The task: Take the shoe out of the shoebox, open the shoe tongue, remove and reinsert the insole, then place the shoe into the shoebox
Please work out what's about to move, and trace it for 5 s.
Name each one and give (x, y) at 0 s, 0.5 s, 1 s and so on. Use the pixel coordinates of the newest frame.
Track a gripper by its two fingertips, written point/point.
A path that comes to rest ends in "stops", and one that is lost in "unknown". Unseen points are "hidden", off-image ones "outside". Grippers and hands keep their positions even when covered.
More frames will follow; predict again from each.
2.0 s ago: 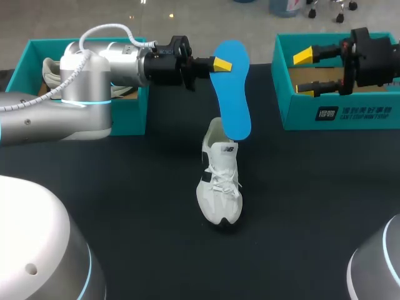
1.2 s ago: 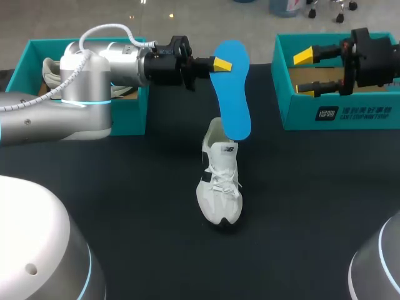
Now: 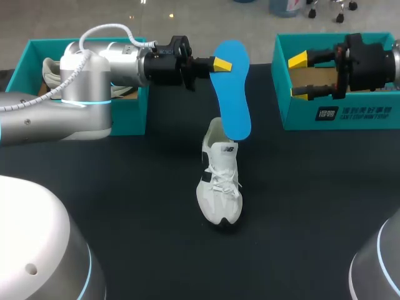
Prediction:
blue and black insole: (231, 88) (231, 86) (229, 78) (227, 69) (227, 60) (226, 50) (227, 59) (229, 61) (231, 63) (233, 65) (241, 71)
robot's left gripper: (230, 71)/(230, 69) (231, 70)/(230, 68) (228, 61)/(228, 60) (227, 58)/(227, 58) (228, 62)/(228, 63) (226, 51)/(226, 52) (226, 58)/(226, 60) (228, 63)/(227, 65) (227, 62)/(226, 65) (232, 69)/(232, 70) (240, 74)/(240, 76)
robot's right gripper: (289, 66)/(291, 91) (286, 65)/(289, 90) (286, 65)/(289, 90) (286, 65)/(289, 90) (286, 65)/(289, 90) (286, 65)/(289, 90) (286, 65)/(289, 90) (285, 65)/(289, 90) (285, 65)/(289, 90) (285, 65)/(289, 90) (277, 61)/(281, 87)

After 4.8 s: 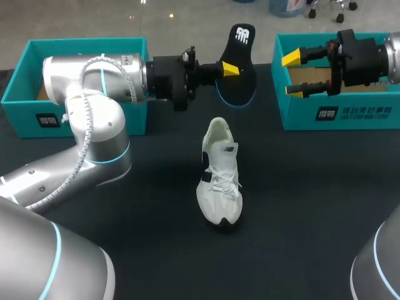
blue and black insole: (238, 69) (247, 73) (254, 73) (256, 73) (254, 74) (251, 73) (251, 71) (251, 71) (253, 68) (253, 67) (254, 63)
robot's left gripper: (237, 72)/(237, 74) (246, 76)/(246, 78) (253, 77)/(253, 79) (255, 78)/(255, 80) (254, 77)/(254, 79) (250, 76)/(250, 78) (251, 76)/(251, 78) (251, 75)/(251, 78) (244, 68)/(242, 88) (222, 74)/(218, 98) (196, 79)/(190, 100)
robot's right gripper: (282, 65)/(286, 90) (267, 57)/(272, 83) (257, 65)/(259, 78) (257, 66)/(259, 76) (256, 68)/(257, 76) (258, 73)/(258, 76) (256, 75)/(256, 79) (255, 77)/(255, 78) (257, 73)/(258, 75) (258, 73)/(258, 74) (258, 69)/(258, 70)

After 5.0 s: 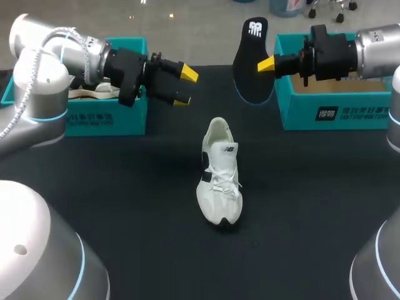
blue and black insole: (254, 63) (254, 62) (247, 54) (242, 51) (240, 49) (240, 49) (236, 51) (231, 51) (231, 53) (227, 65) (226, 73)
robot's left gripper: (196, 79)/(190, 100) (174, 86)/(165, 104) (162, 89)/(150, 108) stops
robot's right gripper: (258, 69)/(258, 70) (259, 67)/(259, 69) (253, 66)/(253, 67) (244, 60)/(244, 61) (244, 60)/(244, 61) (244, 60)/(244, 61) (240, 64)/(241, 65) (235, 64)/(235, 64) (234, 66)/(234, 66) (228, 79)/(228, 78) (230, 92)/(230, 92)

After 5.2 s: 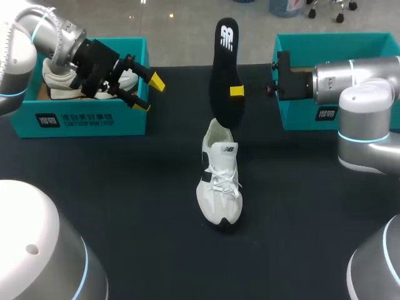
blue and black insole: (226, 76) (219, 87) (216, 86) (208, 93) (209, 97) (211, 97) (214, 97) (216, 98) (218, 101) (218, 104) (219, 111)
robot's right gripper: (230, 92)/(230, 92) (223, 102)/(224, 102) (220, 102)/(220, 102) (210, 109)/(211, 109) (212, 113)/(212, 113) (214, 109)/(214, 109) (216, 115)/(216, 115) (221, 112)/(222, 111) (222, 117)/(222, 116) (220, 116)/(221, 116) (221, 126)/(222, 126)

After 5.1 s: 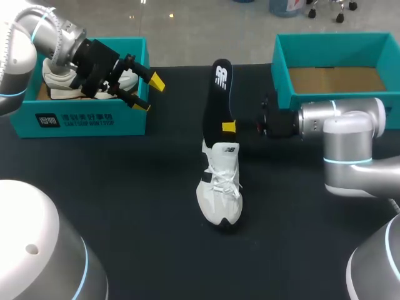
blue and black insole: (219, 113) (220, 119) (220, 124) (220, 124) (221, 124) (220, 130) (219, 137) (219, 141) (218, 142) (217, 148) (217, 154)
robot's right gripper: (222, 127)/(222, 127) (221, 136)/(221, 136) (221, 141)/(222, 140) (221, 130)/(223, 126) (220, 124)/(221, 124) (223, 130)/(223, 129) (222, 140)/(222, 140) (220, 145)/(221, 143) (220, 131)/(220, 129) (216, 139)/(216, 138) (220, 148)/(220, 148)

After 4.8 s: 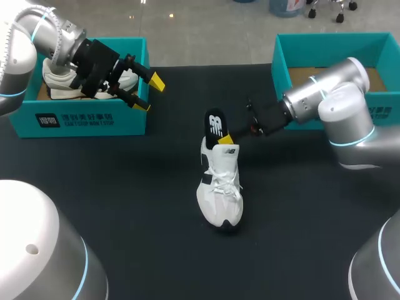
blue and black insole: (217, 153) (217, 155) (217, 157) (217, 164) (218, 167) (218, 169) (219, 172) stops
robot's right gripper: (219, 144)/(219, 144) (218, 143)/(218, 141) (217, 140)/(217, 140) (217, 148)/(217, 148) (214, 147)/(214, 146) (213, 140)/(213, 139) (214, 147)/(214, 147) (211, 146)/(211, 145) (206, 140)/(206, 134) (204, 130)/(205, 124) (208, 117)/(213, 114)

